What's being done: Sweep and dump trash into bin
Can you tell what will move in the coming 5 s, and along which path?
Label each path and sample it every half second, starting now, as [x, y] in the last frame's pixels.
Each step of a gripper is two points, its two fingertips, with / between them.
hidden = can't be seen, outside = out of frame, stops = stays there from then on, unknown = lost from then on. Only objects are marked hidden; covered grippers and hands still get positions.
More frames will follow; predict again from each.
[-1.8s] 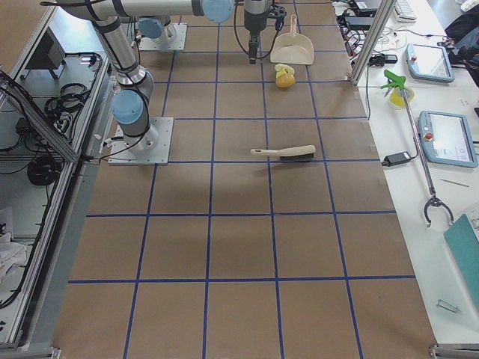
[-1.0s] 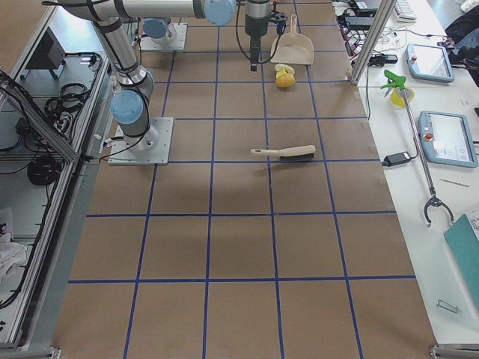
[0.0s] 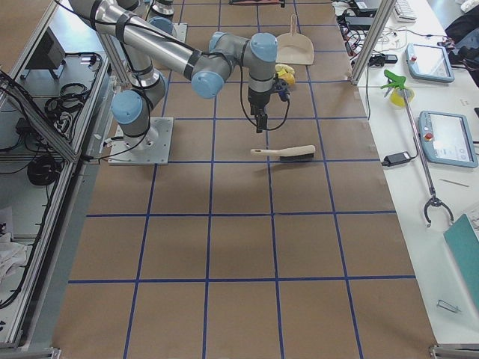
beige hand brush: [288, 153] [288, 153] [288, 153] [288, 153] [288, 153] [290, 147] [293, 138] [290, 113] [283, 103] [276, 95] [270, 86]
robot's left gripper: [289, 1]/[284, 9] [298, 5]/[286, 10] [301, 16]/[287, 19] [304, 19]/[290, 22] [303, 23]/[289, 25] [300, 25]/[287, 26] [297, 27]/[287, 28] [294, 28]/[289, 28] stops
robot's right gripper: [254, 115]/[259, 132] [258, 132]/[263, 149] [258, 141]/[263, 158] [258, 145]/[262, 161] [258, 149]/[261, 160] [259, 152]/[261, 158] [264, 138]/[266, 143] [263, 108]/[263, 113] [255, 92]/[255, 96] [250, 85]/[249, 89] [245, 78]/[244, 82]

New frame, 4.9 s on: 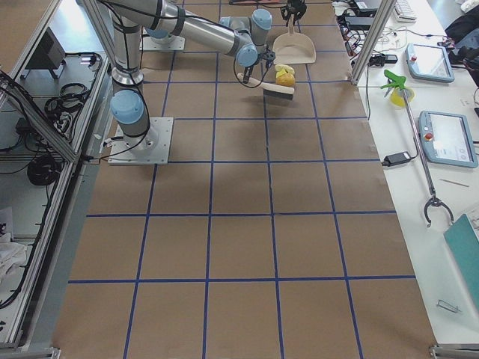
beige hand brush: [270, 87] [272, 80] [273, 73] [277, 64] [281, 55] [281, 50] [282, 48] [285, 51] [288, 54] [298, 60] [310, 67]
orange round lump: [285, 80] [288, 77] [291, 73] [295, 66] [299, 59] [302, 58] stops
yellow sponge piece: [281, 73] [281, 71] [281, 68] [284, 60] [286, 52] [286, 48] [285, 45] [285, 46] [285, 47] stops
pale curved bread piece: [284, 68] [283, 66] [282, 64] [283, 57] [285, 50] [287, 46] [288, 43] [288, 44] [288, 44] hidden hidden
robot's right gripper: [246, 80]/[245, 83] [245, 73]/[243, 77] [250, 63]/[248, 67] [256, 54]/[254, 57] [258, 44]/[256, 48] [259, 37]/[257, 41] [256, 34]/[254, 37] [254, 30]/[251, 34] [259, 45]/[258, 48] [273, 60]/[273, 63] [285, 65]/[285, 69]

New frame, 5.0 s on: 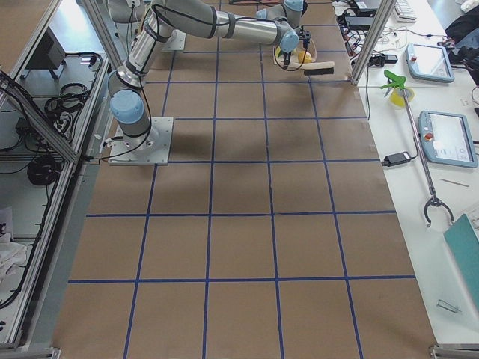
beige hand brush: [311, 67] [306, 62] [300, 57] [294, 52] [299, 56] [306, 63] [307, 85] [305, 110] [307, 127] [305, 138] [301, 143]
beige dustpan: [295, 46] [295, 46] [295, 46] [295, 46] [295, 45] [296, 44] [298, 26] [299, 6] hidden hidden hidden
orange round lump: [304, 58] [304, 54] [303, 50] [303, 46] [303, 45] [303, 46] [303, 28] [304, 6] hidden hidden hidden
yellow sponge piece: [283, 50] [282, 49] [282, 48] [281, 47] [285, 47] [289, 47] [290, 30] [290, 9] hidden hidden hidden
pale curved bread piece: hidden hidden hidden [287, 44] [288, 44] [289, 44] [289, 27] [288, 7] hidden hidden hidden
robot's left gripper: [294, 26]/[288, 26] [294, 26]/[288, 26] [294, 26]/[288, 26] [294, 26]/[288, 26] [294, 26]/[288, 26] [294, 25]/[288, 26] [293, 17]/[288, 18] outside outside outside outside
robot's right gripper: [285, 65]/[285, 69] [285, 65]/[285, 68] [278, 57]/[278, 60] [271, 48]/[271, 52] [277, 48]/[276, 52] [281, 57]/[280, 60] [273, 82]/[273, 86] [275, 107]/[275, 112] [278, 127]/[279, 132] [277, 143]/[278, 148] [272, 145]/[272, 150]

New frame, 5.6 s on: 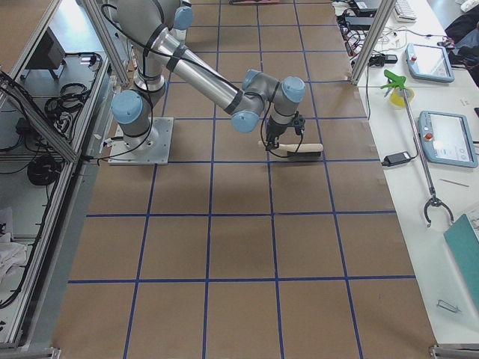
beige dustpan: hidden hidden hidden hidden hidden hidden [295, 8] [294, 29] [292, 41] stops
robot's left gripper: outside outside outside outside outside outside outside [297, 12]/[291, 12] [295, 23]/[289, 23] [295, 23]/[288, 23] [299, 17]/[288, 18]
robot's right gripper: [267, 146]/[267, 151] [265, 147]/[266, 152] [265, 143]/[267, 154] [271, 128]/[273, 145] [268, 98]/[270, 116] [261, 79]/[263, 95] [249, 66]/[252, 81] [245, 54]/[249, 68] stops

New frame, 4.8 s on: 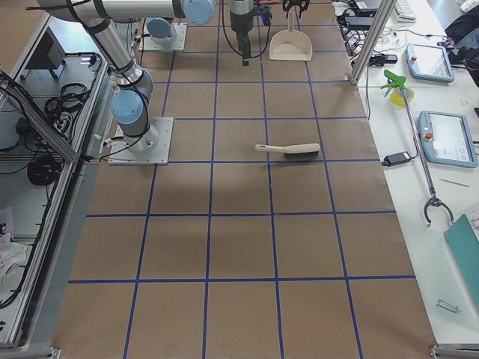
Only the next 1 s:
robot's left gripper: [299, 20]/[287, 20] [296, 13]/[284, 15] outside/[272, 1]

